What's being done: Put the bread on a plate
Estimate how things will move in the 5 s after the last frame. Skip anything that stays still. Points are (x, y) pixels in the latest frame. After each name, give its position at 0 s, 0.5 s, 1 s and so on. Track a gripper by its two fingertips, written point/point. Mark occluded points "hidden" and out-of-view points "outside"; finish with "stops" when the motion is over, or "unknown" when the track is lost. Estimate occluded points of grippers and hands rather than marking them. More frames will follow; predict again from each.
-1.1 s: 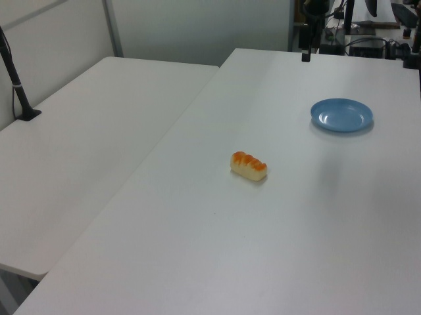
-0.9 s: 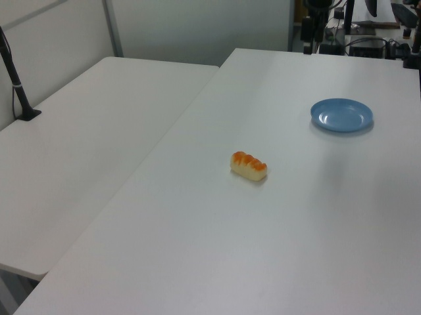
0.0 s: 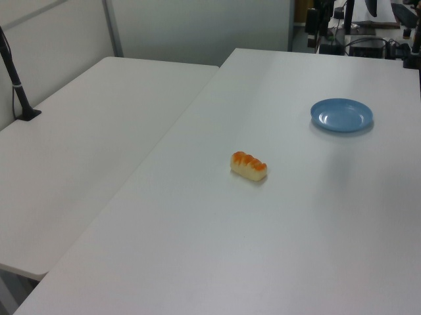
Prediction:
bread roll: (249, 166) (249, 166) (249, 166) (249, 166) (249, 166) (249, 166) (249, 166) (249, 166) (248, 159) (273, 117) (306, 91)
gripper: (323, 37)/(312, 48) (322, 38)/(312, 49) (322, 39)/(312, 50) (308, 58)/(300, 71) (283, 90)/(269, 103) (267, 130)/(252, 145) (262, 155)/(246, 170) (255, 165)/(248, 172) (250, 164)/(247, 166) (277, 119)/(274, 121) (315, 84)/(313, 86)

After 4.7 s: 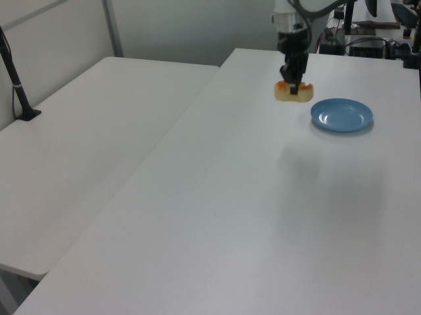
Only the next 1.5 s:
bread roll: (293, 91) (318, 91) (330, 99) (335, 109)
gripper: (298, 93)/(295, 96) (327, 85)/(325, 87) (335, 104)/(334, 105) (340, 102)/(334, 110)

